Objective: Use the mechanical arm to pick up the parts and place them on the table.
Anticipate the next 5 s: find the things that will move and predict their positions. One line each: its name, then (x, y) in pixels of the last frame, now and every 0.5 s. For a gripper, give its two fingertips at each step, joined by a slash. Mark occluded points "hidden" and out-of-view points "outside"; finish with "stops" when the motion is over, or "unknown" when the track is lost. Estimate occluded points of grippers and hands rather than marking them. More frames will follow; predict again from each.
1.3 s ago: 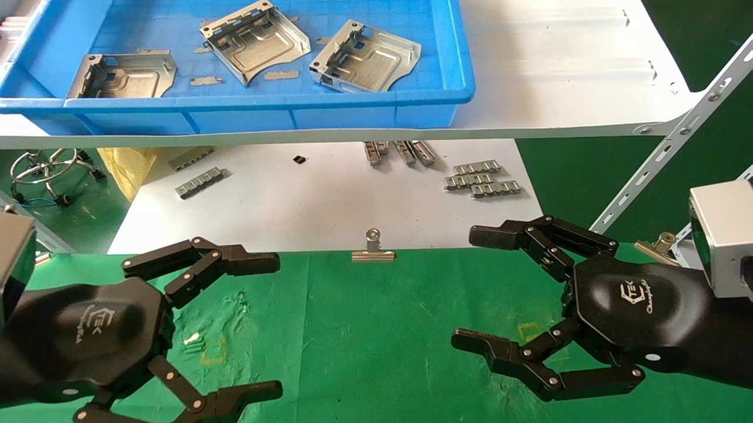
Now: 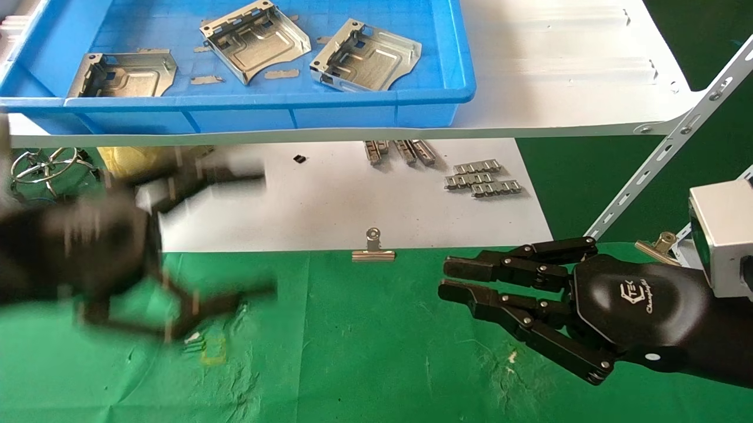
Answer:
silver metal bracket: (256, 41) (256, 41) (256, 41) (256, 40) (259, 37) (274, 19) (289, 12) (265, 171) (212, 276) (197, 320) (205, 334)
left gripper: (265, 179)/(277, 289) (272, 89)/(271, 145) (275, 16)/(266, 30) (264, 16)/(263, 31) (256, 15)/(262, 29) (265, 7)/(269, 14) (279, 1)/(283, 3) (289, 114)/(289, 132) (236, 226)/(232, 242) (219, 276)/(210, 289) (220, 287)/(216, 309)
right gripper: (444, 267)/(439, 290) (443, 271)/(440, 286) (443, 272)/(441, 285) (447, 260)/(440, 298) (452, 250)/(440, 311) (461, 243)/(446, 325) (469, 236)/(452, 338) stops

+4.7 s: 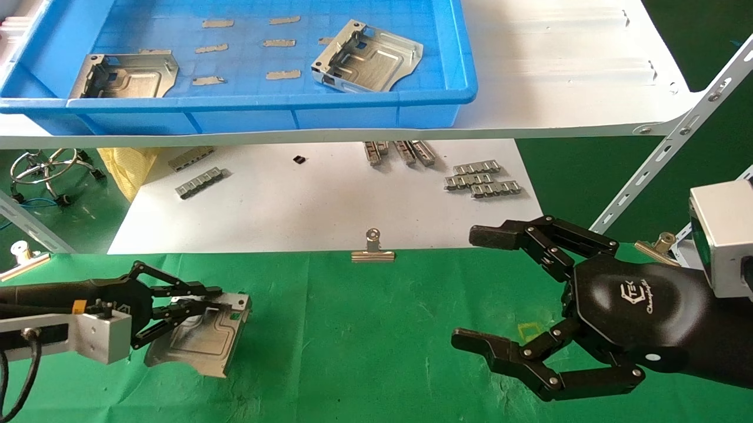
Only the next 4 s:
left gripper: (222, 290)/(212, 304) (218, 284)/(219, 312) (220, 275)/(226, 319) (224, 264)/(233, 326) (227, 254)/(240, 333) (246, 257)/(255, 352) (264, 260)/(269, 372) (279, 262)/(281, 388) (280, 262)/(282, 390)

